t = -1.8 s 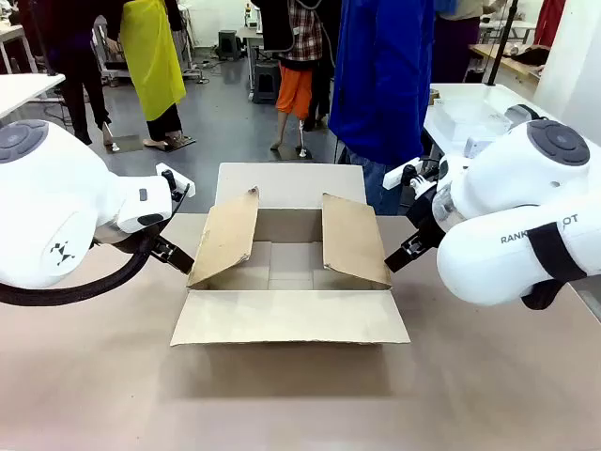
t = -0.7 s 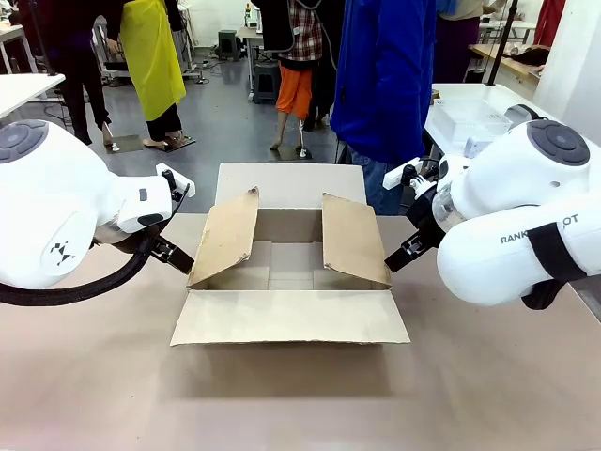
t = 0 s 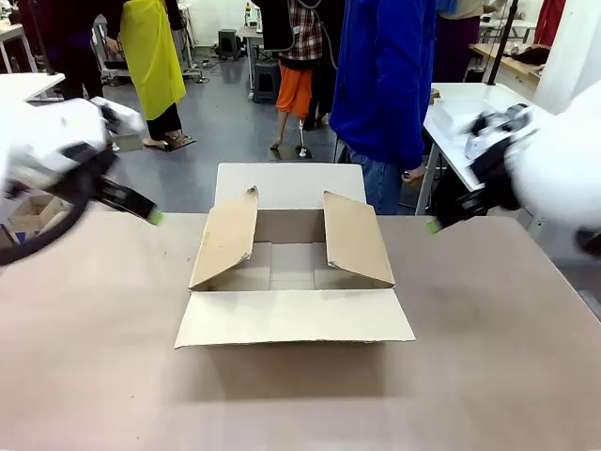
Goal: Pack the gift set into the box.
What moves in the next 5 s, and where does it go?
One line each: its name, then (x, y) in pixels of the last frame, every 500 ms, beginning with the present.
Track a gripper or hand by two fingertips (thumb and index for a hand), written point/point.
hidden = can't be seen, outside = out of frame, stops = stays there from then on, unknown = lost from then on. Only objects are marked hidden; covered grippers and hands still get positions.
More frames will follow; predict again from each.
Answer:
small white box: (488, 148) (488, 148) (488, 148) (486, 131) (484, 114) (475, 117) (466, 127) hidden hidden hidden hidden
hand on the left: (411, 176)/(404, 180) (409, 176)/(402, 180) (424, 143)/(415, 148) (454, 124)/(455, 128) (484, 105)/(494, 107) (488, 108)/(500, 108) (497, 116)/(507, 115) (530, 113)/(543, 112) (536, 113)/(547, 114) (509, 109)/(519, 110) (477, 109)/(488, 110)
robot's left gripper: (164, 225)/(131, 210) (50, 183)/(35, 205) outside outside outside (94, 171)/(73, 199) (223, 221)/(185, 230) (242, 231)/(203, 236) (260, 221)/(215, 224) (261, 231)/(214, 230) (273, 236)/(227, 235)
robot's right gripper: (458, 217)/(425, 231) (587, 219)/(580, 191) outside outside outside (512, 204)/(492, 186) (396, 184)/(375, 203) (372, 204)/(359, 225) (374, 197)/(360, 220) stops

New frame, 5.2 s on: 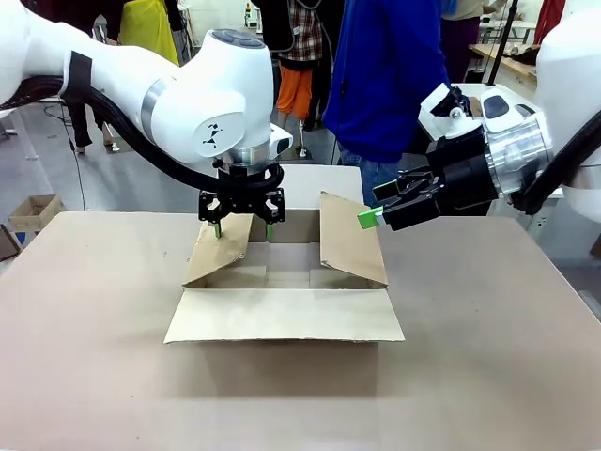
hand on the left: (475, 112)/(486, 113) outside (545, 126)/(554, 134) (516, 107)/(526, 110) (490, 94)/(500, 94) (475, 107)/(485, 109) outside outside outside outside outside
robot's left gripper: (268, 235)/(222, 234) (246, 228)/(199, 225) (223, 213)/(175, 215) (189, 211)/(142, 221) (166, 226)/(127, 242) (161, 245)/(128, 262) (161, 237)/(127, 254) stops
robot's right gripper: (375, 197)/(361, 220) (375, 197)/(361, 220) (375, 197)/(361, 220) (375, 197)/(361, 220) (375, 197)/(361, 220) (375, 197)/(361, 220) (355, 216)/(334, 236) (371, 203)/(329, 221) (370, 205)/(324, 223) (350, 213)/(303, 231) (346, 240)/(302, 258)

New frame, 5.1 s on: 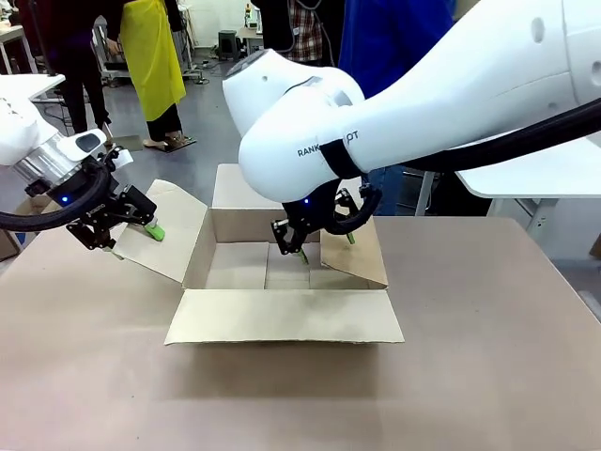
white plastic basket: hidden hidden (471, 120) hidden hidden hidden hidden (409, 143) (346, 172) (283, 202) (282, 255)
small white box: hidden hidden hidden hidden hidden hidden hidden (360, 130) (294, 157) (227, 185) (228, 256)
gray CAMPUS pencil case: hidden hidden hidden hidden hidden hidden hidden (412, 126) (354, 153) (296, 180) (293, 246)
hand on the left: outside outside (466, 126)/(477, 137) (444, 111)/(450, 124) (423, 96)/(422, 111) (405, 91)/(403, 108) (390, 94)/(390, 113) (353, 106)/(352, 126) (285, 135)/(278, 151) (217, 163)/(204, 176) (239, 233)/(203, 258)
hand on the right: outside outside outside outside outside outside outside outside outside (354, 172)/(367, 186) (346, 241)/(361, 261)
robot's right gripper: (349, 242)/(306, 260) (370, 231)/(327, 251) (399, 210)/(353, 230) (440, 226)/(389, 237) (454, 257)/(404, 257) (452, 252)/(400, 255) stops

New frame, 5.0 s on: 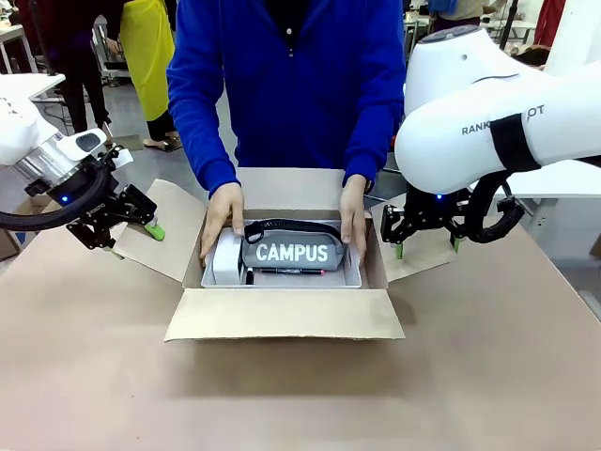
brown cardboard box: (286, 265) (286, 265) (286, 265) (286, 265) (286, 265) (286, 265) (286, 265) (286, 265) (286, 267) (289, 271) (303, 283)
hand on the left: (239, 233)/(203, 258) (260, 144)/(254, 153) outside outside outside (219, 219)/(212, 228) (214, 200)/(225, 230) (180, 220)/(211, 245) (144, 279)/(185, 305) (235, 255)/(222, 288) (262, 219)/(228, 236)
hand on the right: (346, 241)/(361, 261) (330, 137)/(336, 154) (358, 187)/(361, 199) (365, 201)/(371, 210) (362, 205)/(369, 213) (355, 207)/(361, 218) (352, 215)/(356, 223) (345, 209)/(372, 233) (346, 216)/(367, 227) (337, 226)/(348, 225) (348, 273)/(380, 290)
robot's left gripper: (160, 239)/(126, 256) (160, 239)/(126, 256) (149, 219)/(120, 242) (5, 143)/(24, 197) outside/(18, 209) outside/(14, 200) stops
robot's right gripper: (453, 252)/(402, 255) (453, 252)/(402, 255) (456, 239)/(405, 235) (517, 225)/(495, 191) (529, 241)/(524, 199) (524, 239)/(516, 199) stops

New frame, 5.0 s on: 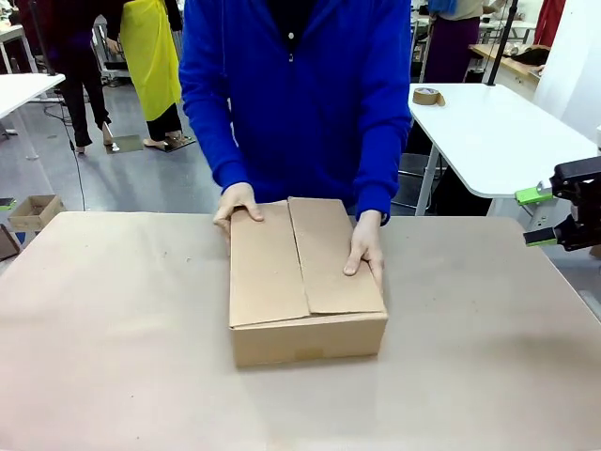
hand on the left: (262, 219)/(228, 236) (266, 217)/(231, 232) (266, 217)/(231, 236) (266, 217)/(230, 240) (266, 217)/(230, 241) (266, 217)/(230, 241) (266, 217)/(230, 240) (266, 217)/(230, 239) (266, 217)/(230, 239) (266, 217)/(230, 239) (263, 205)/(239, 219)
hand on the right: (348, 273)/(380, 290) (338, 242)/(365, 265) (335, 219)/(358, 238) (335, 217)/(358, 236) (335, 217)/(358, 236) (335, 217)/(358, 236) (335, 217)/(358, 236) (335, 217)/(358, 235) (335, 218)/(359, 234) (335, 218)/(359, 234) (338, 202)/(350, 214)
robot's left gripper: outside/(14, 202) outside/(14, 202) outside/(14, 202) (101, 185)/(121, 217) (161, 208)/(172, 201) (173, 220)/(184, 210) (236, 286)/(247, 252) (256, 280)/(261, 247) stops
robot's right gripper: (527, 240)/(519, 199) (527, 240)/(519, 199) (525, 240)/(517, 200) (410, 220)/(399, 211) (365, 193)/(370, 213) (354, 203)/(362, 234) (326, 221)/(333, 260) (312, 242)/(315, 273) (321, 249)/(325, 279) stops

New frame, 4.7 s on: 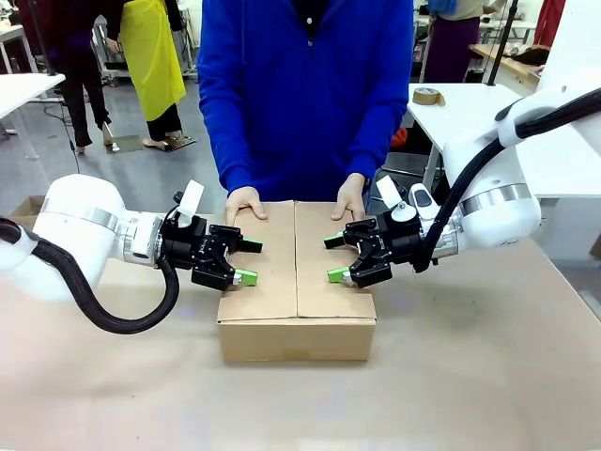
brown tape roll: (426, 96) (426, 96) (426, 96) (426, 96) (419, 83) (367, 105) (306, 115) (314, 133) (308, 158) (299, 177) (296, 180)
hand on the left: (266, 217)/(230, 239) (262, 196)/(244, 206) outside (378, 170)/(368, 179) (393, 134)/(387, 141) (362, 98)/(368, 118) (299, 122)/(299, 131) (299, 98)/(304, 108) (308, 262)/(302, 272) (309, 343)/(302, 354) (323, 340)/(306, 358)
hand on the right: (335, 218)/(359, 234) (340, 191)/(344, 201) (379, 155)/(373, 162) (408, 115)/(410, 113) (408, 84)/(420, 77) (372, 97)/(380, 116) (309, 100)/(306, 113) (316, 107)/(322, 129) (306, 144)/(319, 163) (296, 173)/(311, 187) (294, 178)/(309, 191)

